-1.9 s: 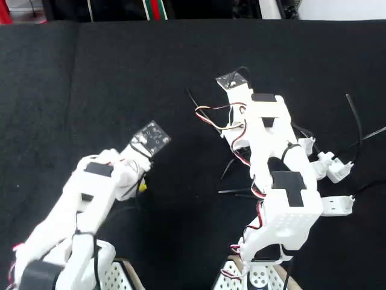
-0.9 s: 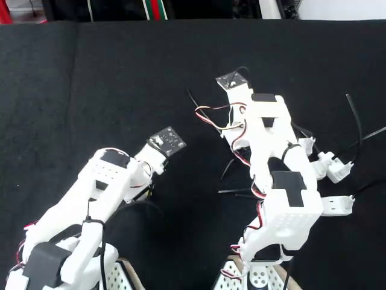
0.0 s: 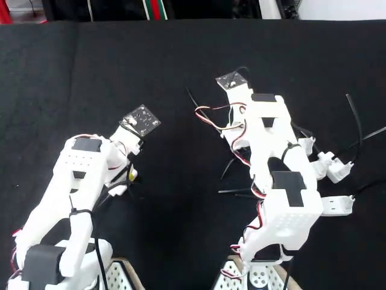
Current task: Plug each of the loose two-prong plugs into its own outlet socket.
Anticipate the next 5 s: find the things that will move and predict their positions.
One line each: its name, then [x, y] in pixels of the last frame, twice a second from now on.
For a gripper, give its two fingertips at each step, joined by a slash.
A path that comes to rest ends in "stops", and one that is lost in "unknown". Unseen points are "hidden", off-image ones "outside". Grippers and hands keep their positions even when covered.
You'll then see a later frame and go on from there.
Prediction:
left gripper: [132, 179]/[115, 172] [131, 176]/[113, 169] [112, 178]/[100, 174] [110, 184]/[99, 180] [108, 190]/[97, 185] [107, 193]/[96, 188] [106, 182]/[94, 179] [108, 157]/[91, 159] [117, 138]/[94, 144] [124, 136]/[98, 142] [129, 145]/[101, 149]
right gripper: [230, 144]/[239, 139] [216, 141]/[224, 137] [193, 147]/[201, 140] [189, 146]/[197, 139] [184, 145]/[193, 138] [181, 141]/[190, 134] [175, 118]/[184, 113] [158, 93]/[168, 88] [137, 98]/[147, 93] [139, 107]/[150, 101] [156, 117]/[168, 111]

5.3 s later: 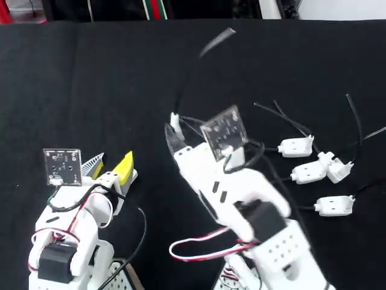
white two-prong plug with black cord: [176, 124] [164, 133] [153, 142] [146, 147] [146, 149] [146, 151] [146, 152] [137, 155] [129, 160] hidden hidden
left gripper: [131, 151]/[104, 153] [134, 154]/[108, 154] [138, 156]/[113, 154] [139, 157]/[114, 154] [137, 154]/[112, 152] [136, 151]/[111, 149] [133, 151]/[107, 151] [87, 164]/[65, 166] [67, 173]/[49, 177] stops
right gripper: [166, 124]/[179, 117] [156, 133]/[168, 127] [145, 142]/[157, 137] [138, 149]/[150, 143] [139, 150]/[150, 144] [139, 152]/[149, 146] [139, 153]/[149, 147] [131, 156]/[141, 150] [126, 165]/[135, 158] [125, 167]/[134, 161] [125, 171]/[134, 165]

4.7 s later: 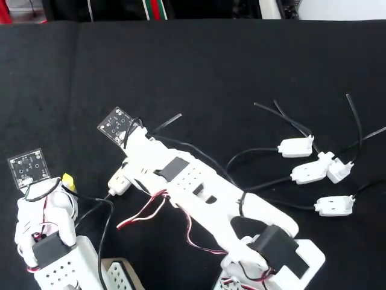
white outlet socket with black cord: [122, 179] [121, 185] [128, 184] [170, 168] [243, 148] [258, 153] stops
white outlet socket with inserted plug: [297, 147] [297, 147] [297, 147] [297, 147] hidden hidden [291, 132] stops
left gripper: [65, 174]/[47, 178] [65, 174]/[47, 178] [65, 174]/[47, 178] [66, 174]/[48, 178] [70, 172]/[53, 175] [85, 165]/[67, 167] [92, 182]/[77, 182] [96, 193]/[83, 192] stops
right gripper: [125, 167]/[134, 161] [125, 174]/[134, 167] [132, 173]/[141, 166] [175, 159]/[184, 153] [252, 144]/[260, 136] [268, 151]/[276, 144] [265, 154]/[275, 151] [259, 164]/[269, 161] [258, 166]/[267, 164] stops

